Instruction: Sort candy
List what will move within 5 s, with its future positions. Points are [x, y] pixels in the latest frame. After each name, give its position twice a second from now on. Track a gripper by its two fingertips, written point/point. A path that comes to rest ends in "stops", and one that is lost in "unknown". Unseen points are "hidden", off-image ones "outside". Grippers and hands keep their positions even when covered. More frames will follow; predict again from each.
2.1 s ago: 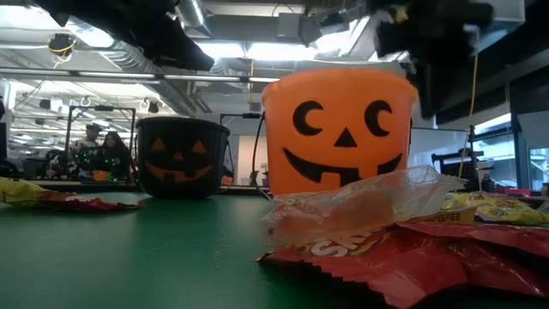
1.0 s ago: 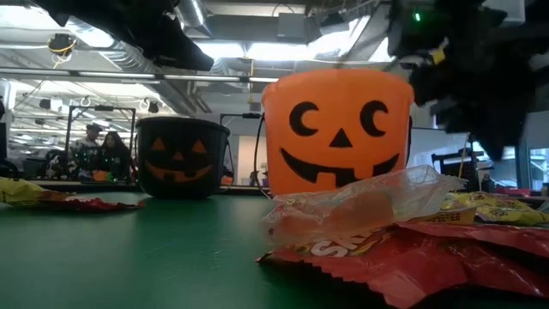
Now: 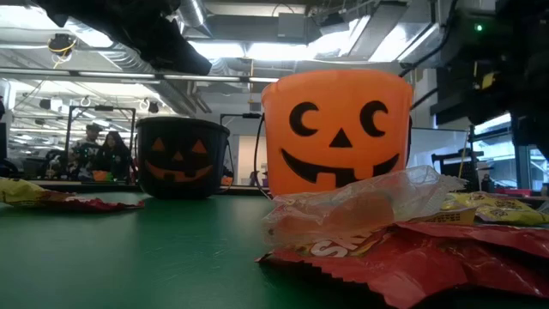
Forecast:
robot's right gripper: outside outside [547, 176]/[543, 192] [524, 154]/[531, 175] outside outside outside outside outside/[547, 191] outside/[543, 185] outside

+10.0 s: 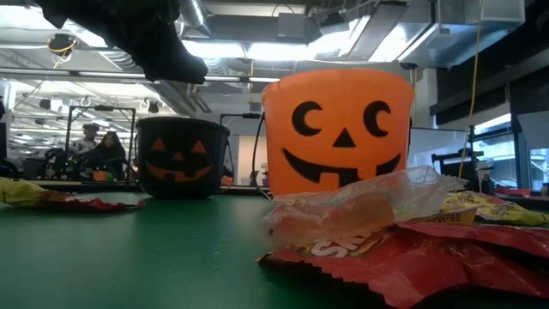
robot's left gripper: [205, 80]/[206, 73] [205, 80]/[206, 73] [203, 83]/[204, 76] [203, 83]/[204, 76] [203, 85]/[205, 79] [203, 85]/[205, 79] [208, 76]/[210, 68] [212, 68]/[213, 59] stops
robot's right gripper: outside [508, 60]/[493, 68] [473, 150]/[464, 154] [463, 173]/[456, 177] [456, 162]/[449, 168] [466, 136]/[459, 143] [541, 67]/[519, 92] outside outside outside outside

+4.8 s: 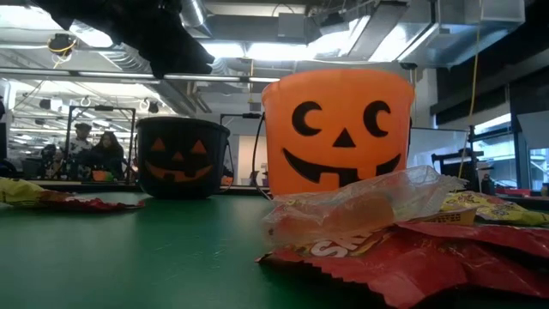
orange pumpkin bucket: [338, 142] [338, 142] [338, 142] [338, 142] [333, 142] [312, 142] [295, 142] [297, 142] [302, 142] [310, 141] [314, 141]
purple pumpkin bucket: hidden hidden [540, 176] [535, 130] [502, 111] [459, 79] [423, 76] [413, 119] [424, 153] [428, 158] [430, 155]
yellow candy packet: [487, 207] [487, 207] [487, 207] [487, 207] [479, 207] [473, 207] stops
robot's right gripper: outside outside outside outside [503, 55]/[503, 55] [448, 11]/[448, 11] [408, 11]/[408, 11] [400, 68]/[400, 68] [413, 115]/[413, 115] [424, 111]/[424, 104] [408, 86]/[411, 75]

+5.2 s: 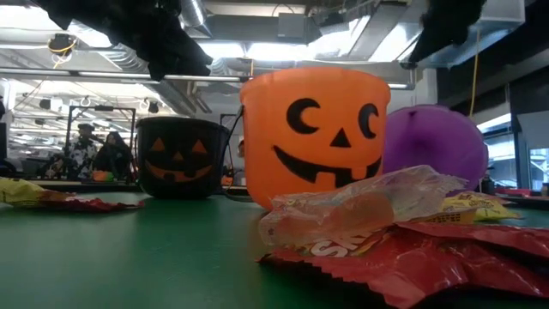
orange pumpkin bucket: [314, 141] [314, 141] [302, 143] [295, 144] [295, 144] [294, 144] [290, 144] [285, 144] stops
purple pumpkin bucket: [431, 155] [431, 155] [428, 155] [427, 155] [428, 155] [430, 155] [430, 155] [430, 155] [431, 158] [425, 160] [419, 160]
robot's left gripper: [210, 71]/[211, 61] [210, 71]/[211, 61] [210, 71]/[211, 61] [208, 75]/[209, 66] [208, 75]/[208, 66] [208, 77]/[208, 68] [206, 79]/[207, 71] [205, 81]/[206, 73] [204, 83]/[204, 75] [204, 83]/[204, 76] [203, 80]/[202, 71]
robot's right gripper: [411, 57]/[415, 49] [430, 115]/[433, 105] [419, 140]/[427, 132] [413, 134]/[424, 130] [418, 131]/[432, 132] [423, 147]/[435, 144] [418, 162]/[429, 156] [412, 176]/[421, 167] [420, 193]/[430, 186] [414, 203]/[421, 198] [413, 203]/[413, 203]

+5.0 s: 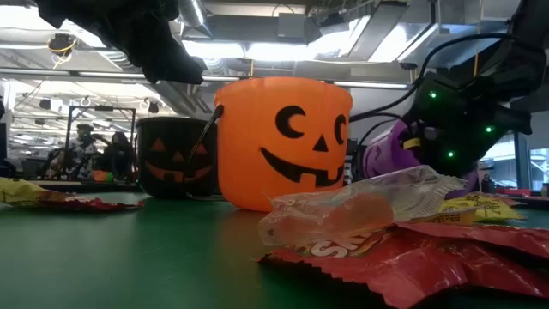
purple pumpkin bucket: [419, 160] [419, 150] [424, 149] [419, 155] [416, 155] [414, 153] [414, 131] [417, 117] [424, 137] [422, 151] [405, 156]
robot's left gripper: [203, 80]/[202, 71] [203, 80]/[202, 72] [203, 80]/[202, 72] [203, 80]/[202, 72] [202, 80]/[202, 72] [202, 80]/[202, 72] [202, 80]/[202, 72] [203, 80]/[203, 72] [215, 51]/[213, 38] stops
robot's right gripper: [413, 203]/[413, 203] [410, 182]/[410, 182] [413, 181]/[416, 178] [401, 191]/[413, 184] [395, 209]/[400, 206] [405, 193]/[406, 193] [416, 148]/[416, 148] [430, 132]/[430, 132] [459, 147]/[459, 147] [473, 133]/[473, 134] [388, 60]/[388, 60]

